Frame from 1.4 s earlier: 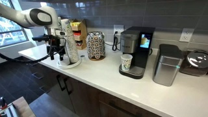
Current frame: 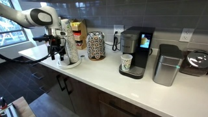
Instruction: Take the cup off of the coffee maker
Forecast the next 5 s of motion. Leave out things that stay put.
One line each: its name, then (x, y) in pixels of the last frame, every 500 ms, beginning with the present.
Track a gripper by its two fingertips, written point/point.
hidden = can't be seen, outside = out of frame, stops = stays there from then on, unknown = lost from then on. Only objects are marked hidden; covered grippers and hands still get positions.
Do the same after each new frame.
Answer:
gripper: (63, 61)/(54, 60) (80, 66)/(73, 64) (88, 69)/(82, 67) (88, 69)/(82, 67) (99, 69)/(92, 66) (110, 69)/(101, 65) (110, 68)/(102, 64) (115, 66)/(106, 63) (121, 65)/(111, 62) (126, 66)/(116, 63) (128, 65)/(118, 62)

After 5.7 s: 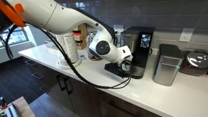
patterned paper cup: (126, 62) (127, 62) (127, 62) (127, 62) (127, 62) (127, 62) (126, 60) (122, 60) (116, 61) (110, 61) (108, 63)
gripper: (130, 65)/(121, 61) (132, 65)/(122, 61) (132, 65)/(123, 61) (131, 64)/(123, 61) (131, 64)/(123, 60) (131, 63)/(123, 60) (131, 61)/(123, 58) (126, 62)/(119, 59) (120, 62)/(113, 59) (113, 62)/(106, 60) (112, 62)/(103, 59)

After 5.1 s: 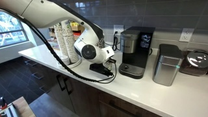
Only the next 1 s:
gripper: (113, 62)/(103, 59) (116, 56)/(105, 54) (113, 55)/(101, 54)

